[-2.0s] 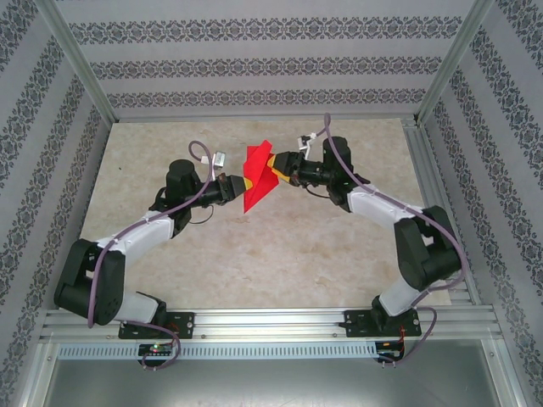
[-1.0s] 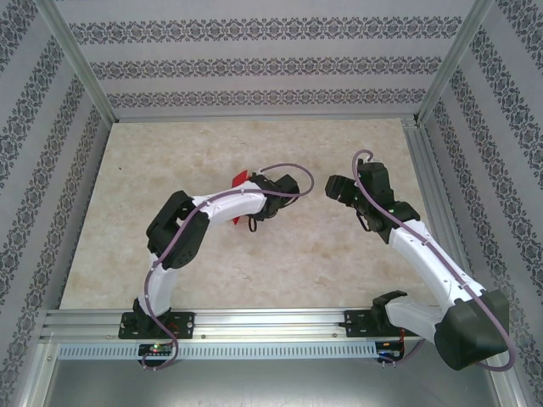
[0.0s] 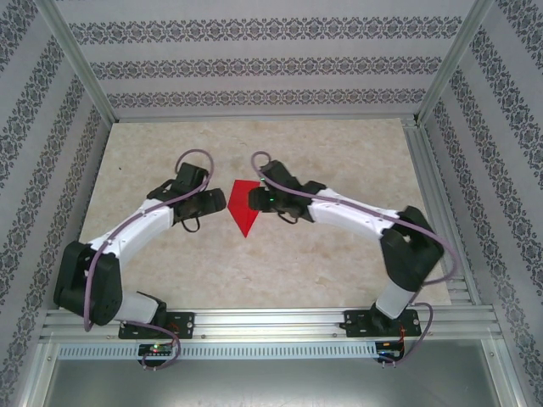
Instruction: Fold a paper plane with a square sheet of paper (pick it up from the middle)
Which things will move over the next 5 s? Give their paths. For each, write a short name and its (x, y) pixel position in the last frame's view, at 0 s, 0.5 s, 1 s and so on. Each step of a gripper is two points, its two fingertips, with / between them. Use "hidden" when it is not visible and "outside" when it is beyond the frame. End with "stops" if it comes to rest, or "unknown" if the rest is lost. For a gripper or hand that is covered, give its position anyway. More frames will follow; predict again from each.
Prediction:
red paper sheet: (245, 204) (247, 205) (249, 205) (250, 206) (251, 206) (253, 205) (255, 209) stops
robot's left gripper: (197, 209)/(220, 202) (193, 216)/(214, 206) (211, 219)/(226, 210) (231, 215)/(242, 209) (236, 214)/(244, 209) (241, 208)/(241, 208) (248, 209)/(248, 209) (249, 220)/(249, 220) (251, 214)/(252, 214) (252, 214)/(254, 213) (246, 212)/(251, 208)
robot's right gripper: (253, 200)/(265, 201) (234, 215)/(241, 216) (246, 214)/(252, 214) (249, 214)/(255, 214) (251, 213)/(255, 214) (256, 212)/(263, 212) (272, 206)/(285, 204) (264, 228)/(274, 221) (258, 233)/(266, 225) (260, 230)/(264, 225) (263, 231)/(265, 229)

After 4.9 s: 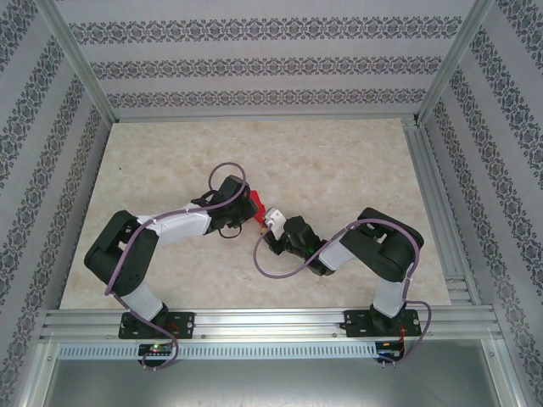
red paper sheet: (256, 210) (257, 210) (257, 210) (259, 210) (264, 211) (267, 211) stops
robot's left gripper: (248, 213)/(253, 209) (249, 211)/(249, 211) (250, 211)/(251, 211) (242, 210)/(251, 203) (237, 205)/(251, 198) (251, 210)/(260, 206) (257, 209)/(265, 205) (258, 207)/(266, 204) (263, 210)/(269, 208) stops
robot's right gripper: (262, 230)/(264, 228) (261, 232)/(266, 226) (256, 222)/(261, 217) (262, 218)/(263, 218) (268, 212)/(268, 212) (268, 215)/(269, 215) stops

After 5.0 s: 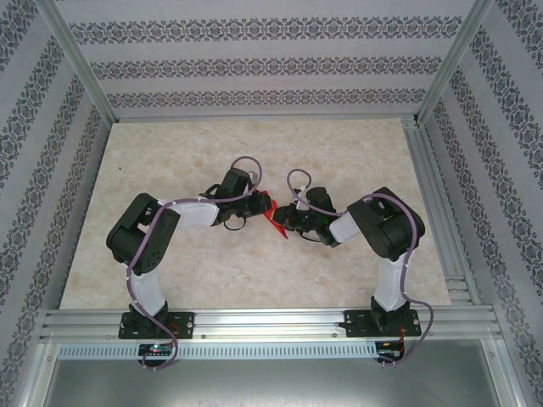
robot's left gripper: (265, 207)/(270, 205) (265, 207)/(270, 206) (264, 208)/(269, 207) (264, 209)/(269, 207) (265, 208)/(270, 206) (265, 206)/(271, 204) (269, 206)/(276, 203) (275, 210)/(282, 208) (271, 211)/(277, 209) stops
robot's right gripper: (270, 217)/(271, 218) (269, 217)/(270, 218) (271, 215)/(276, 218) (275, 223)/(280, 224) stops

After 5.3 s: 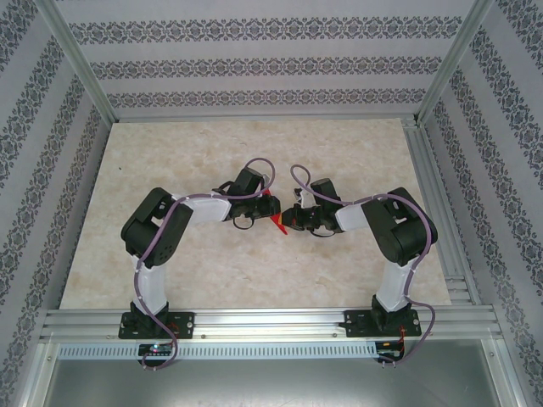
robot's right gripper: (278, 223)/(278, 223) (277, 223)/(280, 224) (280, 224)/(281, 225) (281, 229)/(282, 229) (282, 233)/(283, 233) (284, 235)/(284, 235) (284, 231)/(287, 231) (276, 230)/(277, 230) (279, 235)/(280, 235) (284, 235)/(287, 236) (280, 227)/(280, 228)

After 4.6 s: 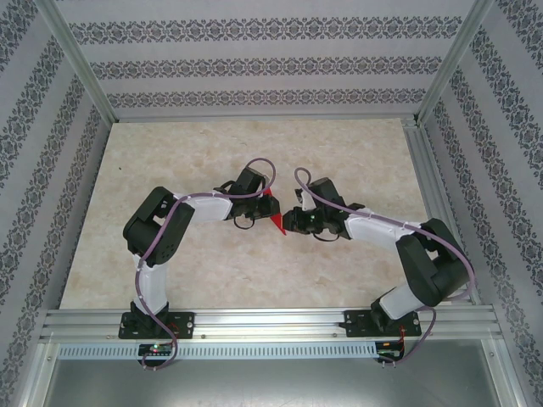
robot's left gripper: (271, 212)/(277, 211) (271, 212)/(276, 211) (271, 211)/(276, 209) (265, 205)/(270, 203) (265, 203)/(270, 202) (261, 193)/(267, 193) (256, 192)/(263, 192) (255, 192)/(261, 192) (254, 192)/(261, 191) (242, 178)/(250, 178) (261, 196)/(266, 196)

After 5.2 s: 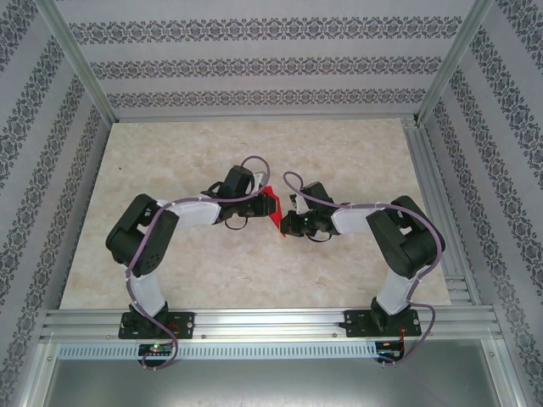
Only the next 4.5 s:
robot's left gripper: (273, 208)/(276, 208) (274, 215)/(276, 215) (275, 214)/(277, 213) (266, 201)/(268, 200) (260, 192)/(262, 191) (240, 181)/(243, 179) (259, 201)/(262, 201) (275, 218)/(278, 217) (270, 210)/(272, 210) (260, 192)/(263, 191)

